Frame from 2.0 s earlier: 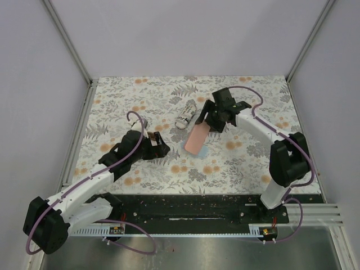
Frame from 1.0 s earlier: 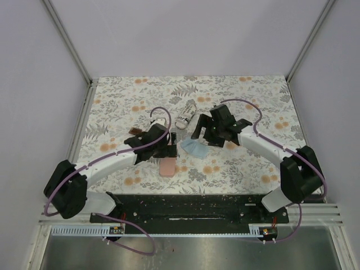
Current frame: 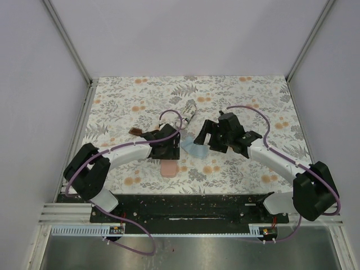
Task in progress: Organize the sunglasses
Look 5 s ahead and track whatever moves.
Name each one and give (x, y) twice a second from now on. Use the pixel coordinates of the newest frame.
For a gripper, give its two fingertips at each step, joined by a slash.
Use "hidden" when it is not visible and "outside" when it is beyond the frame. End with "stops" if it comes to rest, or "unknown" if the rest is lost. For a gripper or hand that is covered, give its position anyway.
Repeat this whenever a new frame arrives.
pink glasses case: (169, 159) (172, 152) (175, 144) (178, 137) (177, 138) (178, 143) (180, 149) (180, 150) (181, 153) (182, 156) (183, 157)
robot's left gripper: (163, 157)/(176, 157) (165, 142)/(176, 138) (172, 139)/(180, 134) (173, 137)/(180, 133) (172, 137)/(179, 133) (170, 139)/(179, 136) (175, 133)/(177, 132) (171, 149)/(186, 145) (169, 147)/(185, 142) (174, 147)/(184, 145) (172, 146)/(182, 144)
robot's right gripper: (195, 142)/(210, 147) (186, 142)/(195, 145) (183, 142)/(188, 144) (183, 143)/(187, 144) (181, 142)/(186, 144) (182, 144)/(187, 145) (185, 156)/(187, 157) (184, 151)/(186, 151) (186, 155)/(188, 155) (187, 156)/(189, 156) (189, 156)/(191, 156)

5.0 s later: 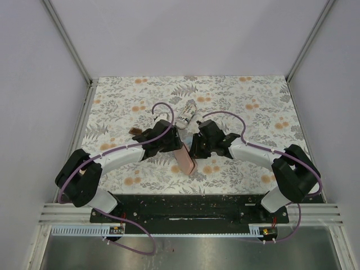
pink glasses case: (183, 157) (182, 160) (182, 161) (182, 160) (180, 160) (173, 158) stops
light blue cloth: (195, 148) hidden hidden (195, 148) hidden hidden (195, 148) (195, 148) (195, 148) (202, 151) (212, 155)
robot's left gripper: (172, 147)/(182, 145) (173, 153)/(183, 151) (174, 154)/(180, 153) (171, 159)/(175, 158) (166, 166)/(171, 165) (144, 150)/(159, 142) (139, 148)/(152, 138) (142, 148)/(156, 142) (142, 150)/(157, 144) (144, 151)/(158, 146) (174, 142)/(187, 143)
robot's right gripper: (189, 156)/(191, 156) (187, 159)/(189, 158) (186, 159)/(188, 158) (187, 158)/(189, 157) (192, 157)/(194, 156) (184, 155)/(186, 155) (183, 147)/(193, 148) (200, 144)/(206, 145) (201, 152)/(205, 153) (208, 154)/(208, 154) (222, 159)/(227, 161)

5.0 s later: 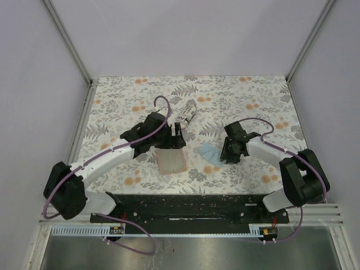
light blue cloth: (212, 155) (213, 155) (212, 155) (212, 155) (212, 155) (212, 155) (212, 152) (209, 147) (204, 153) (205, 150) (207, 147)
robot's left gripper: (170, 144)/(185, 144) (192, 141)/(202, 143) (196, 138)/(205, 140) (197, 140)/(205, 143) (201, 143)/(210, 146) (206, 145)/(210, 146) (209, 144)/(209, 144) (202, 136)/(202, 136) (193, 145)/(193, 145) (199, 136)/(199, 136) (199, 131)/(199, 131)
robot's right gripper: (221, 160)/(226, 162) (228, 157)/(232, 158) (225, 157)/(227, 158) (226, 157)/(226, 157) (225, 157)/(225, 157) (225, 157)/(225, 157) (225, 156)/(225, 156) (220, 144)/(220, 144) (214, 149)/(214, 149) (218, 143)/(218, 143) (223, 137)/(223, 137)

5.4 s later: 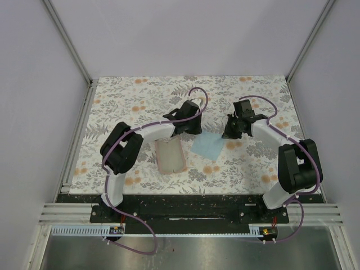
robot's left gripper: (201, 131)/(201, 131) (197, 138)/(197, 138) (196, 141)/(196, 141) (199, 135)/(199, 135) (199, 136)/(199, 136) (197, 140)/(197, 140) (195, 141)/(199, 142) (193, 146)/(199, 147) (196, 134)/(200, 135) stops
robot's right gripper: (223, 136)/(223, 136) (220, 143)/(220, 143) (219, 149)/(219, 149) (222, 138)/(222, 138) (222, 141)/(222, 141) (220, 147)/(220, 147) (214, 149)/(218, 150) (209, 150)/(215, 152) (218, 143)/(221, 143) (219, 148)/(221, 149) (217, 151)/(217, 151)

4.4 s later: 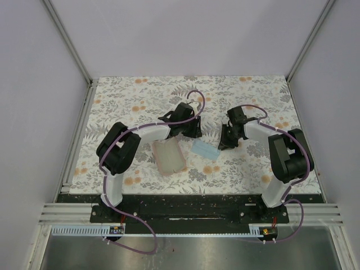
robot's right gripper: (219, 148)/(221, 149) (217, 151)/(217, 151) (212, 155)/(212, 155) (208, 155)/(208, 155) (216, 155)/(216, 155) (207, 158)/(207, 158) (215, 152)/(215, 152) (218, 154)/(218, 154) (218, 154)/(218, 154) (217, 154)/(219, 154) (217, 154)/(221, 155)

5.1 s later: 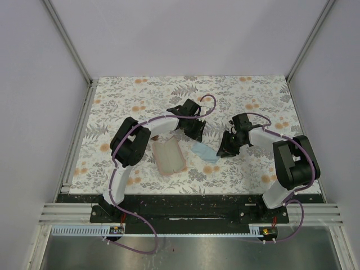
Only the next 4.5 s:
light blue cloth: (205, 152) (205, 152) (205, 152) (206, 152) (206, 152) (206, 152) (206, 152) (204, 151) (200, 150) (195, 147)
robot's left gripper: (199, 140)/(201, 141) (198, 140)/(201, 141) (198, 140)/(201, 142) (197, 142)/(198, 143) (196, 142)/(201, 144) (198, 141)/(202, 143) (200, 141)/(202, 142) (201, 143)/(201, 143) (198, 144)/(198, 144) (189, 138)/(189, 138)
robot's right gripper: (217, 155)/(221, 156) (220, 156)/(220, 156) (220, 156)/(220, 156) (220, 156)/(220, 156) (220, 156)/(220, 156) (220, 156)/(220, 156) (220, 156)/(220, 156) (219, 154)/(219, 154) (214, 152)/(214, 152) (199, 149)/(199, 149)

